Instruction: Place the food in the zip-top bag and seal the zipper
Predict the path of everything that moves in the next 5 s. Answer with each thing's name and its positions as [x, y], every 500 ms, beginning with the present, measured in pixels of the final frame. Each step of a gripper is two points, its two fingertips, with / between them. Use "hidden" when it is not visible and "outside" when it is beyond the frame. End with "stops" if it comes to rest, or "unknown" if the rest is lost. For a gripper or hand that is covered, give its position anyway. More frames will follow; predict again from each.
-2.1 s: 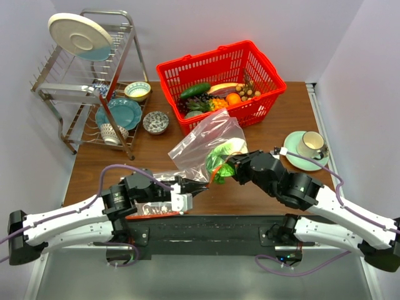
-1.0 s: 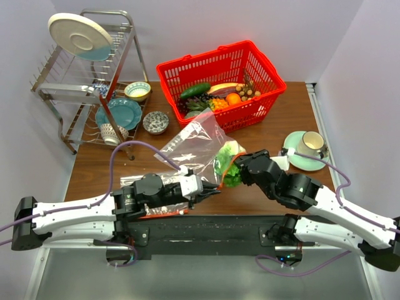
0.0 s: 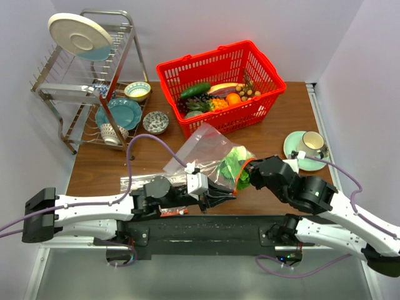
clear zip-top bag with orange zipper: [211, 159] [204, 166] [211, 175] [200, 184] [197, 184] [198, 185] [198, 186] [198, 188] [197, 189] [198, 188] [195, 190]
green lettuce head: [236, 166] [225, 171] [226, 173] [216, 171] [213, 170] [214, 170] [214, 171] [213, 173] [213, 174] [214, 176] [213, 178]
robot's left gripper: [236, 195]/[236, 195] [224, 197]/[225, 199] [218, 184]/[226, 200] [200, 174]/[218, 182] [199, 164]/[216, 167] [195, 160]/[212, 161] [184, 158]/[203, 158] [197, 162]/[211, 163] [201, 161]/[214, 163] [209, 164]/[209, 164] [212, 164]/[212, 164]
robot's right gripper: [241, 162]/[241, 164] [232, 166]/[233, 167] [229, 171]/[231, 171] [216, 170]/[218, 170] [213, 167]/[215, 167] [213, 168]/[215, 168] [213, 168]/[215, 168] [211, 172]/[213, 171] stops

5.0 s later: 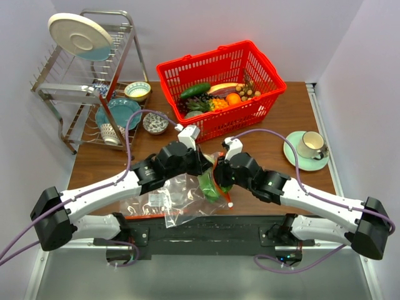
clear zip-top bag with orange zipper: [195, 191] [195, 195] [195, 198] [195, 202] [194, 203] [192, 201] [194, 195] [207, 178] stops
green lettuce head: [212, 178] [213, 183] [213, 188] [214, 193] [212, 193] [210, 194] [211, 191] [214, 186] [212, 183] stops
robot's left gripper: [212, 164]/[212, 164] [208, 174]/[208, 174] [207, 177]/[207, 177] [207, 178]/[207, 178] [206, 179]/[206, 179] [207, 179]/[207, 179] [212, 180]/[212, 180] [207, 171]/[219, 174] [201, 170]/[211, 172] [195, 175]/[204, 178] [194, 171]/[202, 174]
robot's right gripper: [210, 175]/[212, 174] [209, 185]/[217, 183] [213, 185]/[226, 181] [234, 175]/[243, 175] [219, 184]/[229, 182] [214, 185]/[223, 183] [216, 186]/[216, 186] [222, 178]/[222, 178] stops

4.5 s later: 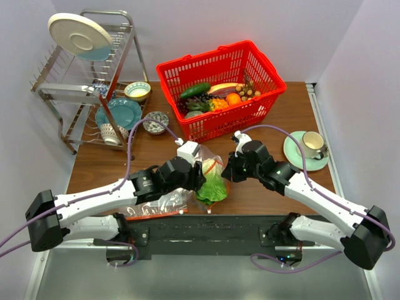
clear zip-top bag with orange zipper: [208, 178] [207, 177] [206, 175] [206, 175] [206, 175] [204, 167] [203, 159] [205, 164] [225, 169] [208, 163] [210, 169]
green lettuce head: [211, 183] [210, 182] [208, 182] [208, 182] [207, 181] [204, 171] [201, 161] [203, 164] [230, 171] [206, 166] [210, 175]
robot's left gripper: [195, 175]/[204, 178] [194, 171]/[202, 174] [193, 167]/[204, 171] [199, 166]/[205, 168] [198, 162]/[198, 162] [195, 162]/[195, 162] [192, 135]/[192, 135] [186, 163]/[186, 163] [188, 157]/[188, 157] [188, 149]/[188, 149] [171, 157]/[192, 161]
robot's right gripper: [222, 175]/[222, 175] [221, 176]/[221, 176] [220, 176]/[220, 176] [220, 176]/[220, 176] [219, 178]/[222, 178] [225, 183]/[225, 183] [211, 143]/[211, 143] [216, 143]/[216, 143] [218, 142]/[218, 142] [216, 149]/[216, 149] [211, 152]/[211, 152]

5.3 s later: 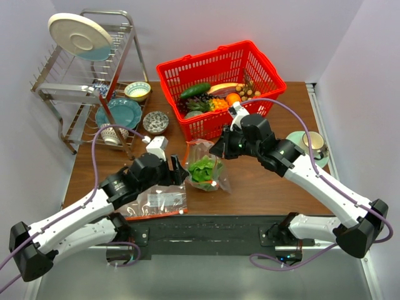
clear zip-top bag with orange zipper: [206, 167] [203, 165] [170, 156] [171, 171] [173, 175] stops
green lettuce head: [205, 171] [204, 169] [164, 161] [174, 172] [176, 175] stops
bunch of tan longans: [247, 90] [247, 90] [247, 90] [247, 90] hidden [247, 90] [247, 90] hidden hidden [246, 61] [232, 84]
robot's left gripper: [172, 172]/[187, 173] [187, 171]/[187, 171] [167, 138]/[167, 138] [167, 156]/[167, 156] [179, 159]/[179, 159] [182, 159]/[182, 159] stops
robot's right gripper: [210, 150]/[210, 150] [211, 151]/[211, 151] [199, 152]/[199, 152] [193, 151]/[200, 149] [196, 112]/[211, 108] [211, 84]/[227, 83] [230, 78]/[249, 77] [233, 76]/[251, 76] [246, 74]/[246, 74] [251, 41]/[252, 41] [240, 63]/[240, 63]

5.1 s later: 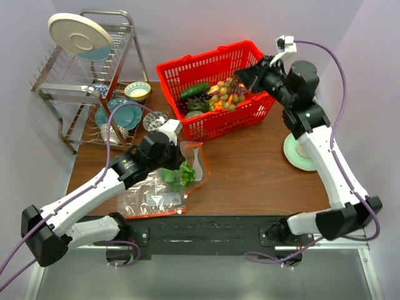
clear zip-top bag with orange zipper: [175, 174] [183, 170] [198, 166] [201, 166] [202, 167] [201, 168] [200, 169] [199, 172] [198, 179] [196, 175] [194, 174]
green lettuce head: [178, 175] [179, 172] [191, 172] [196, 172] [198, 172] [197, 173] [196, 173] [194, 177] [194, 184] [194, 180] [192, 178]
bunch of tan longans: [226, 94] [215, 143] [209, 159] [211, 154] [212, 150] [212, 152] [212, 155] [206, 160] [198, 164] [209, 156] [207, 160]
robot's left gripper: [184, 158]/[184, 158] [186, 155]/[186, 155] [197, 151]/[197, 151] [201, 151]/[201, 151] [205, 153]/[205, 153] [207, 152]/[207, 152] [207, 152]/[207, 152] [207, 154]/[207, 154] [207, 151]/[207, 151] [202, 149]/[202, 149] [201, 148]/[201, 148]
robot's right gripper: [236, 72]/[236, 72] [218, 123]/[218, 123] [210, 139]/[210, 138] [215, 130]/[215, 129] [212, 124]/[212, 124] [213, 139]/[214, 139] [218, 133]/[219, 134] [208, 138]/[208, 138] [204, 145]/[204, 145] [210, 144]/[211, 144] [208, 151]/[208, 151]

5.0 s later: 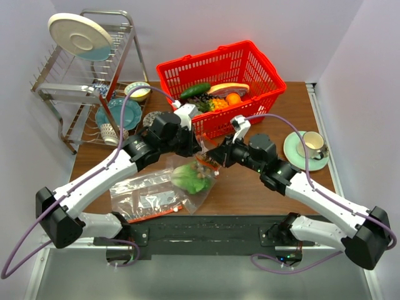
clear zip-top bag with orange zipper: [194, 174] [201, 172] [199, 174] [193, 173] [196, 168] [200, 166] [204, 163] [205, 163] [205, 162] [202, 161] [217, 169]
green lettuce head: [191, 178] [199, 176] [196, 180] [191, 177] [194, 175] [199, 173] [202, 171] [203, 171] [203, 171] [199, 170] [217, 178]
bunch of tan longans: [207, 160] [212, 159] [211, 161] [204, 156] [206, 154] [210, 152] [212, 152] [214, 153] [215, 154] [215, 153] [217, 160]
robot's left gripper: [201, 148]/[201, 148] [203, 151]/[203, 151] [201, 153]/[201, 153] [198, 150]/[198, 150] [199, 148]/[199, 148] [200, 147]/[200, 147] [202, 148]/[202, 148] [209, 149]/[209, 149] [214, 151]/[214, 151] [214, 150]/[214, 150] [209, 150]/[209, 150]
robot's right gripper: [208, 153]/[208, 152] [198, 141]/[199, 141] [196, 147]/[197, 147] [199, 165]/[206, 156] [199, 164]/[210, 156] [200, 152]/[209, 149] [208, 147]/[209, 147] [210, 144]/[211, 144] [209, 143]/[209, 143] [198, 140]/[203, 145] [210, 137]/[219, 139]

